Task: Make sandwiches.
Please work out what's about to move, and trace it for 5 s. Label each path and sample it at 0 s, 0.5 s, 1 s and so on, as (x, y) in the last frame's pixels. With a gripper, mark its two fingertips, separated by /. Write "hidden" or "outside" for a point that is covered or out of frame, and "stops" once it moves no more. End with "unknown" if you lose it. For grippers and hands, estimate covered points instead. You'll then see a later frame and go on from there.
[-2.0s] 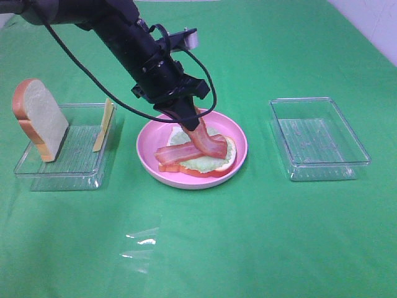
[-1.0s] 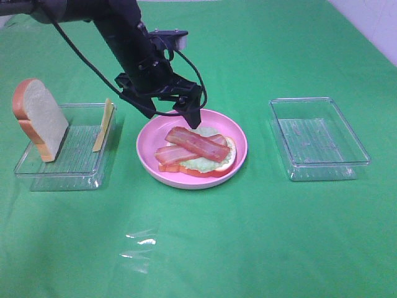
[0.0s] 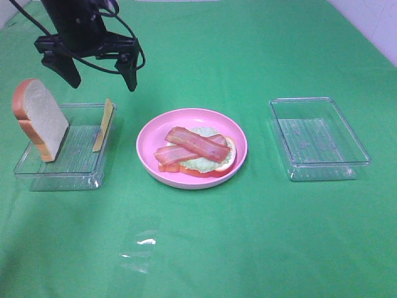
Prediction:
yellow cheese slice: (104, 125) (104, 125) (104, 125) (104, 125) (104, 125) (107, 109) (141, 75) (186, 84) (224, 125) (214, 143) (206, 143)
black robot gripper: (76, 87)/(132, 91) (82, 118)/(136, 123) (89, 122)/(129, 126) (95, 124)/(123, 127) (103, 125)/(114, 126) (108, 108)/(113, 109) (137, 73)/(142, 71) (181, 81)/(186, 77) (219, 123)/(224, 119) (201, 140)/(206, 137) (183, 136)/(203, 135)

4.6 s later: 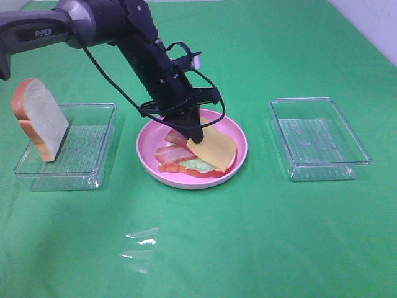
yellow cheese slice: (211, 145) (204, 143) (198, 141) stops
white bread slice: (40, 120) (40, 120) (40, 120) (40, 120) (40, 120) (40, 120) (40, 120) (40, 120) (43, 120) (56, 101) (79, 58)
black robot gripper: (197, 143)/(201, 140) (179, 135)/(203, 133) (162, 126)/(206, 127) (135, 77)/(187, 84) (51, 33)/(112, 38) (7, 49)/(66, 50) (4, 85)/(64, 86) (13, 111)/(69, 111) (26, 118)/(59, 119) (45, 99)/(63, 98) (71, 59)/(86, 53)

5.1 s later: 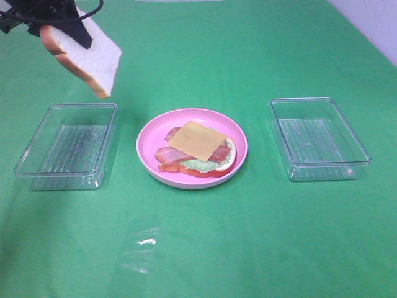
white bread slice: (82, 53) (133, 80) (183, 108) (209, 126) (205, 133) (201, 139) stops
black robot gripper: (74, 54)/(89, 47) (126, 82)/(139, 74) (177, 110)/(189, 101) (203, 128)/(214, 119) (190, 136)/(216, 120) (164, 129)/(207, 113) (121, 76)/(170, 74) (34, 63)/(70, 67) outside outside outside

